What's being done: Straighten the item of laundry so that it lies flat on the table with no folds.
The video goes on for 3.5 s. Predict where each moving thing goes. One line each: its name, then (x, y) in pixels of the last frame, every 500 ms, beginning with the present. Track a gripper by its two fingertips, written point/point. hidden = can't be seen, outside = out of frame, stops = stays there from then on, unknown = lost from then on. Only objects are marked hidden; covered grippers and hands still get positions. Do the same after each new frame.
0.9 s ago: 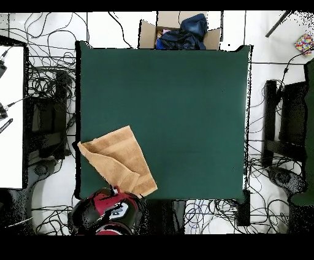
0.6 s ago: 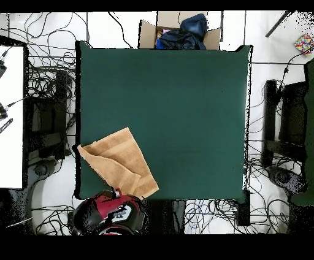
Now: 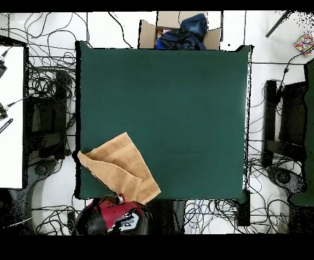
gripper: (119, 193)/(119, 193) (123, 191)/(123, 191) (123, 191)/(123, 191) (123, 191)/(123, 191) (119, 192)/(127, 190) (118, 192)/(127, 191) (123, 190)/(132, 189) (126, 194)/(134, 193)

